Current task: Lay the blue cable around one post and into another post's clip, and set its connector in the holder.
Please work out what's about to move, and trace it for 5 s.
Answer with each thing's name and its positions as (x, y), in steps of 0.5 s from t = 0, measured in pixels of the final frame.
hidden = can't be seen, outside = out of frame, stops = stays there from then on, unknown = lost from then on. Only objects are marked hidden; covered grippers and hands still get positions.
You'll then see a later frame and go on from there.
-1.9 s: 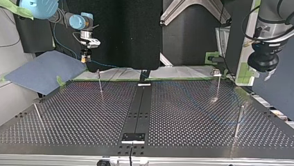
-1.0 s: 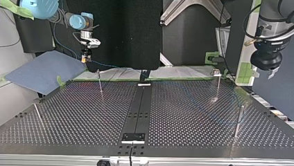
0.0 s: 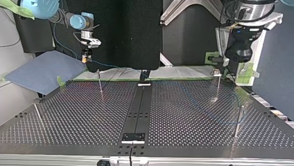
robot's left gripper: (234, 68) (206, 64) (183, 53) (168, 37) (157, 33) (148, 38) (146, 41) (148, 45) (146, 50) (137, 53) (130, 58)

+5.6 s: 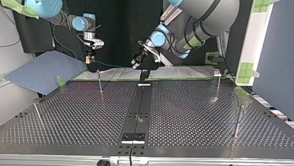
robot's left gripper: (133, 66) (134, 64) (140, 65) (138, 66) (143, 61) (138, 63) (136, 64) (134, 68) stops

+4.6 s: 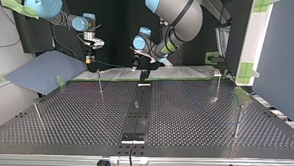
blue cable: (187, 89) (187, 89) (187, 89) (187, 89) (185, 89) (182, 88) (179, 87) (177, 87) (176, 87) (174, 86) (173, 86)
robot's left gripper: (134, 70) (134, 70) (134, 70) (134, 70) (131, 68) (124, 65) (114, 58) (111, 60) (111, 61) (111, 63) (109, 63)
robot's right gripper: (90, 60) (90, 60) (90, 60) (90, 60) (89, 60) (81, 59) (76, 58) (74, 61) (71, 62) (67, 62) (67, 63)

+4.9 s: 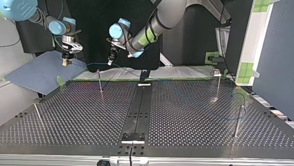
robot's left gripper: (109, 64) (108, 63) (107, 65) (109, 68) (109, 71) (110, 71) (110, 72) (111, 74) (112, 76) (109, 72) (108, 69)
robot's right gripper: (67, 63) (65, 64) (65, 65) (65, 65) (66, 66) (66, 67) (66, 67) (66, 68) (66, 69) (68, 69) (70, 70)

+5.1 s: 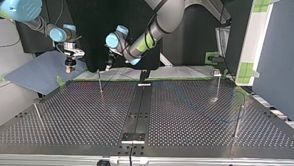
robot's left gripper: (108, 68) (103, 66) (102, 65) (103, 64) (102, 63) (104, 68) (112, 66) (115, 66) (119, 64) (122, 62) (126, 62)

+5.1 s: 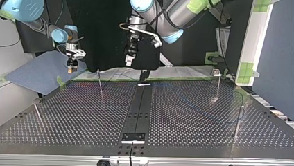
blue cable: (176, 90) (176, 90) (176, 90) (176, 90) (174, 91) (171, 91) (169, 92) (166, 92) (164, 93) (162, 93) (160, 93)
robot's left gripper: (128, 63) (139, 63) (146, 55) (152, 48) (159, 40) (167, 31) (169, 29) (169, 28) (170, 30) (172, 31) (173, 31)
robot's right gripper: (73, 70) (73, 71) (74, 71) (72, 71) (70, 73) (67, 78) (64, 86) (65, 92) (60, 93) (52, 91) (48, 87)

